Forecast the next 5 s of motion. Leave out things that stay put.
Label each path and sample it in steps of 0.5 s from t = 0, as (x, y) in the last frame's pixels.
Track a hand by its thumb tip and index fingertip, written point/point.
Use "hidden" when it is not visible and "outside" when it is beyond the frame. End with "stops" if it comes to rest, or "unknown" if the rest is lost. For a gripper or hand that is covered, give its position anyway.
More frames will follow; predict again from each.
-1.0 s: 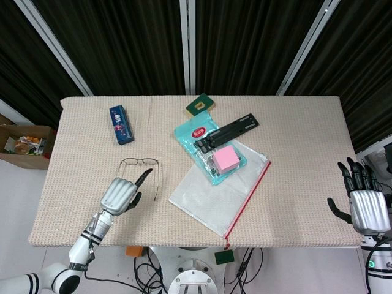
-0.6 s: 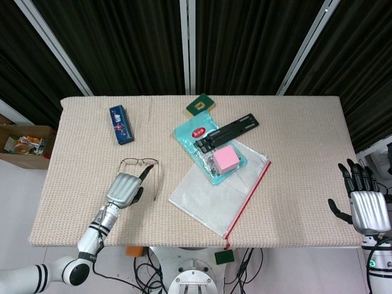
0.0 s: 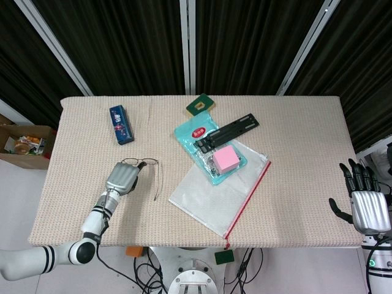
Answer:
thin wire-frame eyeglasses: (139, 173) (132, 161) (130, 158) (130, 155) (131, 155) (136, 155) (136, 155) (137, 155) (137, 155) (137, 155) (126, 156)
left robot hand: (137, 178)/(145, 164) (131, 171)/(138, 156) (129, 173)/(136, 156) (95, 188)/(99, 176) (92, 173)/(92, 151) (118, 165)/(119, 143) (121, 162)/(120, 139) (127, 154)/(130, 129) (164, 170)/(171, 148) (157, 162)/(161, 140) (142, 167)/(144, 145)

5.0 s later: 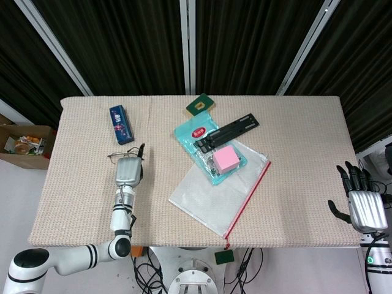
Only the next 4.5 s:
left robot hand: (142, 167)/(144, 145) (139, 164)/(141, 143) (129, 162)/(128, 141) (121, 165)/(120, 145) (118, 168)/(117, 148) (118, 168)/(118, 149) (119, 168)/(119, 149) (121, 174)/(122, 154) (121, 175)/(123, 155) (102, 193)/(100, 164)

